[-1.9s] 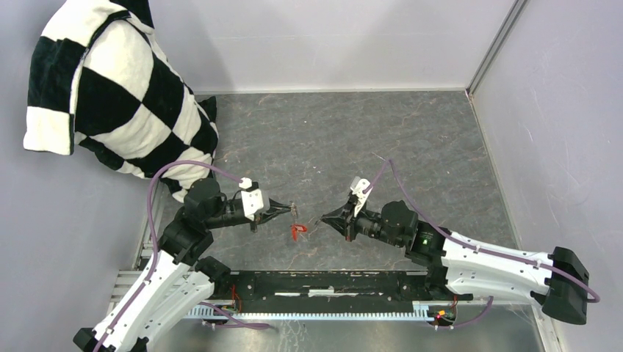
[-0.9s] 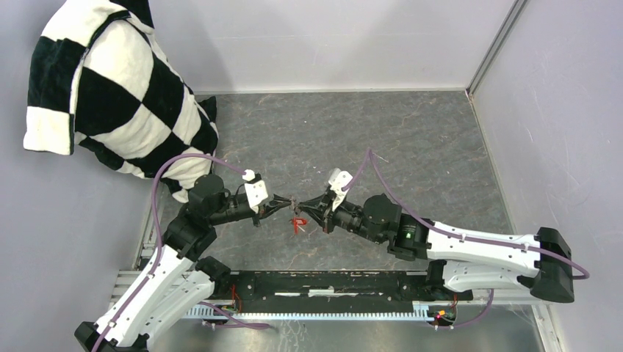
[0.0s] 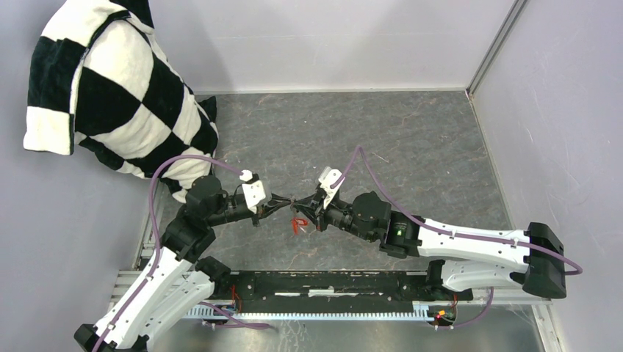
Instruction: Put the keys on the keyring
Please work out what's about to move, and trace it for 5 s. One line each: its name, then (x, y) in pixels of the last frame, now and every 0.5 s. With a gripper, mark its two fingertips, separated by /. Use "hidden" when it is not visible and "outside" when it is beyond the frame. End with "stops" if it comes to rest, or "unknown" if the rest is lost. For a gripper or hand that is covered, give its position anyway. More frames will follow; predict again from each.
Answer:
robot's left gripper: (291, 201)/(291, 201) (291, 201)/(291, 201) (290, 202)/(290, 202) (290, 202)/(290, 202) (290, 202)/(290, 202) (292, 201)/(292, 201) (293, 202)/(293, 202) (296, 205)/(296, 205) (297, 210)/(297, 210) stops
robot's right gripper: (294, 202)/(294, 202) (293, 199)/(293, 199) (293, 198)/(293, 198) (297, 198)/(297, 198) (298, 197)/(298, 197) (299, 196)/(299, 196) (301, 198)/(306, 191) (307, 206)/(316, 185) (299, 213)/(301, 193) (301, 213)/(301, 205) (298, 209)/(298, 209)

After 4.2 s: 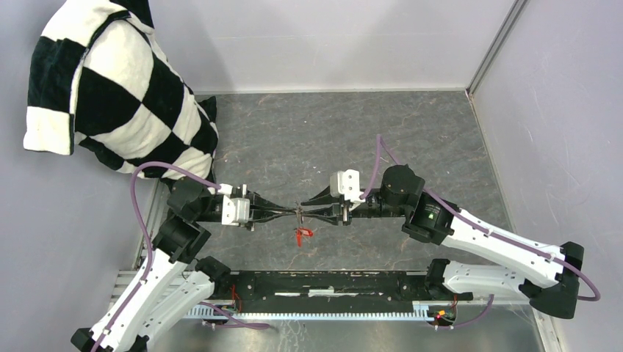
robot's left gripper: (297, 211)/(297, 211) (297, 211)/(297, 211) (298, 204)/(297, 214) (297, 208)/(297, 214) (296, 211)/(296, 213) (295, 211)/(295, 211) (297, 202)/(297, 202) (302, 200)/(302, 200) stops
robot's right gripper: (301, 212)/(301, 204) (298, 213)/(298, 207) (299, 208)/(299, 208) (301, 211)/(301, 211) (297, 211)/(297, 211) (296, 211)/(296, 211) (306, 202)/(309, 184) (301, 201)/(302, 192) (303, 196)/(303, 196) stops

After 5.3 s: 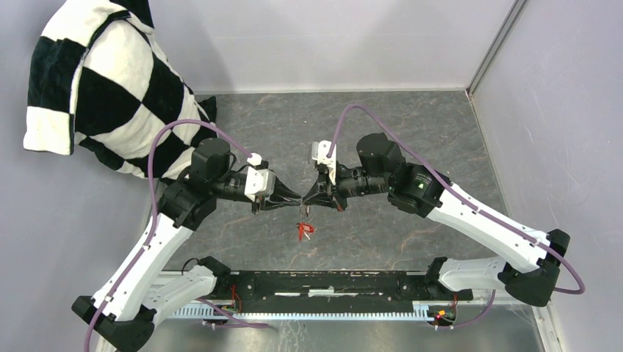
robot's right gripper: (304, 200)/(304, 200) (302, 199)/(302, 199) (301, 200)/(301, 200) (311, 201)/(315, 180) (311, 196)/(313, 183) (307, 189)/(307, 189) (310, 191)/(310, 191) (310, 193)/(310, 193) (309, 200)/(310, 193) (310, 199)/(311, 185) (307, 199)/(307, 189)

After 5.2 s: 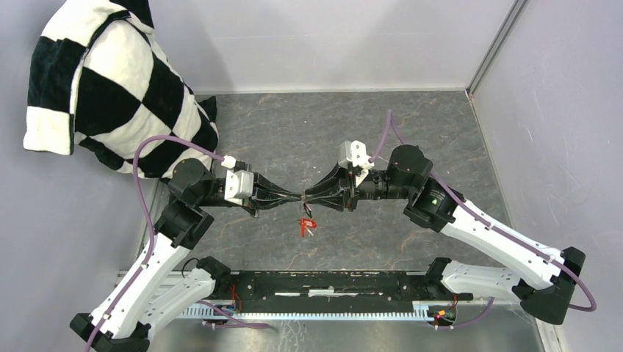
robot's left gripper: (302, 197)/(302, 197) (301, 188)/(300, 205) (302, 191)/(300, 203) (301, 197)/(300, 200) (299, 199)/(299, 199) (303, 182)/(303, 182) (307, 190)/(307, 190) (306, 191)/(306, 191) (307, 186)/(306, 197) (305, 190)/(304, 199) (306, 191)/(304, 200)
robot's right gripper: (305, 198)/(305, 192) (307, 196)/(307, 196) (307, 197)/(307, 197) (303, 200)/(303, 200) (299, 201)/(299, 200) (320, 185)/(327, 168) (312, 191)/(315, 174) (308, 192)/(308, 186) (309, 193)/(309, 193) stops

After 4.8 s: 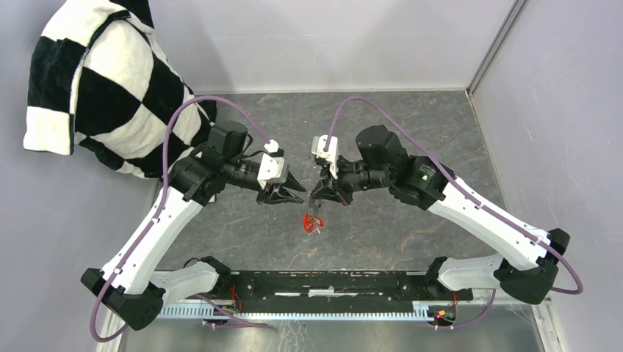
metal keyring with red keys: (312, 216) (307, 214) (310, 214) (307, 216) (306, 214) (307, 210) (309, 205) (312, 201) (313, 202) (310, 203) (306, 208)
robot's left gripper: (306, 192)/(304, 200) (305, 190)/(303, 199) (303, 188)/(301, 199) (304, 192)/(303, 197) (304, 198)/(304, 198) (308, 183)/(308, 183) (308, 178)/(308, 178) (308, 179)/(308, 179) (308, 179)/(308, 179) (308, 181)/(308, 181) (309, 188)/(309, 188)
robot's right gripper: (311, 195)/(311, 195) (311, 195)/(311, 195) (309, 197)/(309, 197) (305, 197)/(305, 197) (304, 200)/(305, 196) (321, 193)/(329, 172) (313, 185)/(317, 173) (313, 179)/(313, 179) (316, 180)/(316, 180) (313, 184)/(313, 184) (309, 189)/(309, 188)

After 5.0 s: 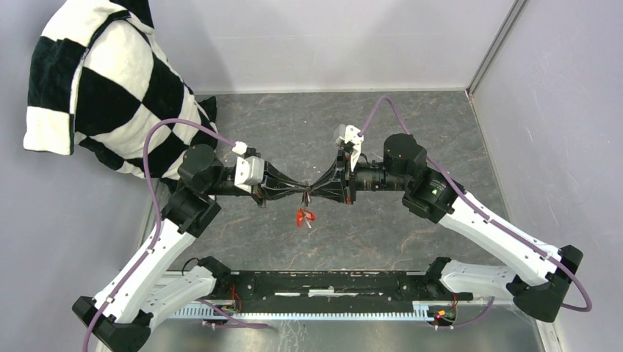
metal keyring with red keys: (306, 208) (310, 209) (312, 208) (310, 209) (309, 205) (308, 195) (306, 185) (316, 187) (349, 186) (369, 175) (354, 180)
robot's left gripper: (309, 189)/(309, 189) (309, 188)/(309, 188) (309, 187)/(309, 187) (309, 187)/(309, 187) (309, 184)/(309, 184) (307, 168)/(307, 168) (305, 162)/(305, 162) (290, 146)/(307, 171) (260, 132)/(284, 148) (237, 150)/(259, 160) (238, 153)/(260, 163)
robot's right gripper: (309, 189)/(310, 188) (323, 192)/(325, 177) (312, 185)/(313, 180) (311, 189)/(311, 184) (314, 205)/(313, 183) (300, 212)/(310, 180) (303, 187)/(307, 183) (327, 185)/(327, 185) (361, 168)/(361, 168) (354, 178)/(354, 178) (325, 207)/(335, 184)

